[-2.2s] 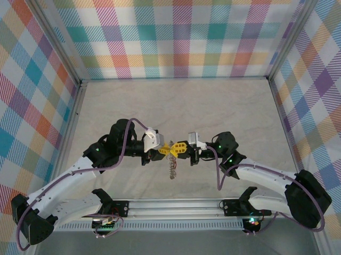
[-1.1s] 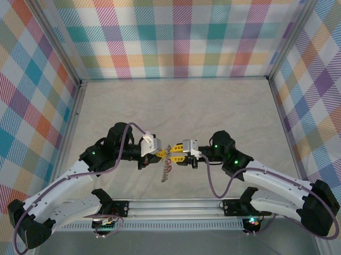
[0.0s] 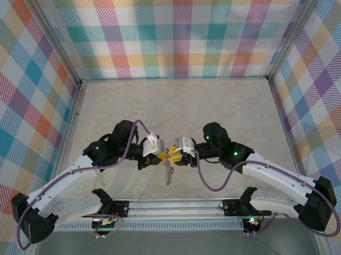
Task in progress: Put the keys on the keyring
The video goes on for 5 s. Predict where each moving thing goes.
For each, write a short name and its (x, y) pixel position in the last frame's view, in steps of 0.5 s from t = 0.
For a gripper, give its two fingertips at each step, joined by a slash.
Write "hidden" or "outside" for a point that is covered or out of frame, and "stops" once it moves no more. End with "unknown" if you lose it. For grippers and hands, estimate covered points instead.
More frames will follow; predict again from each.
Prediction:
robot's left gripper: (166, 158)/(166, 158) (165, 157)/(165, 160) (164, 153)/(165, 159) (166, 154)/(166, 156) (163, 155)/(163, 155) (160, 157)/(160, 157) (162, 158)/(162, 158) (162, 154)/(162, 160) (161, 152)/(162, 159) (164, 152)/(164, 159) (165, 153)/(165, 157)
robot's right gripper: (169, 159)/(169, 154) (168, 157)/(168, 157) (168, 155)/(168, 155) (166, 156)/(166, 155) (166, 161)/(165, 155) (167, 162)/(167, 156) (164, 162)/(164, 156) (164, 159)/(164, 159) (166, 160)/(166, 159) (166, 158)/(166, 158) (165, 156)/(165, 156)

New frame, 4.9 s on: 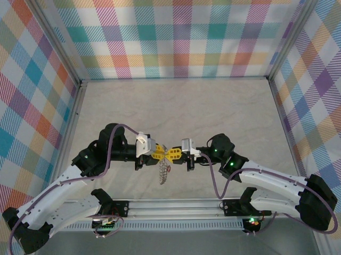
large metal keyring with small rings: (163, 165) (166, 163) (167, 165) (168, 164) (169, 165) (166, 164) (164, 161) (169, 157) (169, 155) stops
key with red tag: (168, 169) (170, 168) (170, 169) (171, 169) (172, 169) (171, 169) (167, 164) (170, 160) (172, 158) (174, 158) (175, 158)
key with red labelled tag: (165, 161) (165, 160) (165, 160) (168, 161) (168, 161) (164, 161) (159, 157) (165, 154) (167, 153) stops
robot's left gripper: (165, 153)/(165, 157) (166, 154)/(166, 154) (166, 155)/(166, 155) (167, 155)/(167, 156) (168, 154)/(168, 157) (166, 154)/(166, 154) (162, 152)/(162, 152) (166, 149)/(166, 149) (168, 145)/(168, 145) stops
robot's right gripper: (165, 156)/(165, 156) (167, 157)/(167, 152) (170, 158)/(171, 150) (169, 156)/(169, 155) (169, 157)/(169, 156) (170, 161)/(172, 149) (186, 133)/(204, 128) (223, 138)/(239, 151) (238, 152)/(249, 167) (243, 150)/(253, 165) (231, 149)/(241, 163)

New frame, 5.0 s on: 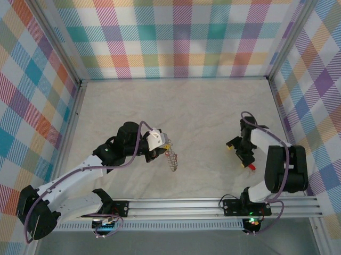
key with red tag: (175, 158) (174, 159) (175, 159) (176, 160) (175, 160) (175, 161) (176, 162) (176, 164) stops
key with red labelled tag: (167, 152) (168, 153) (168, 153) (168, 155) (167, 156) (167, 156) (167, 157) (167, 159) stops
brass key with red tag: (251, 169) (251, 169) (251, 169) (249, 170) (230, 158) (202, 142) stops
robot's left gripper: (169, 146)/(169, 146) (170, 146)/(170, 146) (170, 147)/(170, 147) (171, 147)/(171, 148) (171, 148)/(171, 148) (171, 148)/(171, 148) (171, 151)/(171, 151) stops
robot's right gripper: (231, 149)/(241, 163) (240, 140)/(250, 155) (242, 148)/(252, 162) (239, 150)/(249, 165) (214, 140)/(225, 152) (188, 124)/(201, 134) (200, 131)/(211, 127) (205, 145)/(210, 142) (202, 139)/(208, 135) (202, 142)/(206, 139) (202, 142)/(205, 140)

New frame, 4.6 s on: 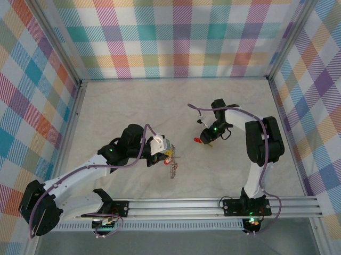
brass key with red tag: (202, 142) (202, 142) (202, 142) (202, 142) (201, 142) (200, 142) (182, 151) (172, 155) stops
robot's right gripper: (202, 142)/(206, 139) (202, 142)/(205, 139) (202, 142)/(205, 139) (202, 142)/(205, 141) (202, 143)/(203, 143) (202, 139)/(202, 139) (184, 145)/(185, 145) (174, 153)/(175, 153) (174, 150)/(174, 150) stops

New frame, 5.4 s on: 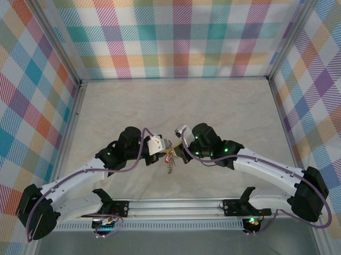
large metal keyring with small rings: (170, 157) (171, 159) (172, 160) (175, 160) (174, 158) (174, 158) (174, 160) (175, 161) stops
key with red tag: (172, 161) (173, 163) (175, 164) (177, 164) (177, 163) (177, 164) (176, 166) (178, 167) (180, 167) stops
key with red labelled tag: (167, 158) (166, 159) (168, 159) (173, 156) (173, 155) (173, 155) (173, 157) (175, 158) (176, 159) stops
brass key with red tag: (172, 156) (172, 156) (173, 156) (178, 158) (178, 156) (177, 156) (178, 157) (179, 159) stops
robot's left gripper: (169, 149)/(169, 150) (169, 150)/(169, 150) (170, 152)/(170, 152) (173, 150)/(173, 150) (174, 149)/(174, 150) (174, 148)/(174, 148) (175, 150)/(175, 151) (174, 151)/(174, 154) (177, 152)/(177, 155) stops
robot's right gripper: (174, 148)/(174, 148) (174, 150)/(174, 149) (177, 152)/(180, 148) (181, 151)/(183, 146) (180, 153)/(181, 147) (176, 150)/(176, 149) (177, 152)/(177, 152) (179, 154)/(179, 154) stops

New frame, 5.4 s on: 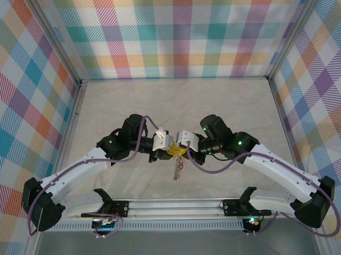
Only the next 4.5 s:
robot's left gripper: (178, 151)/(178, 154) (176, 151)/(176, 155) (176, 152)/(176, 156) (174, 152)/(174, 156) (173, 150)/(173, 154) (173, 149)/(173, 153) (174, 148)/(174, 152) (174, 150)/(174, 150) (175, 149)/(175, 149) (176, 147)/(176, 147)

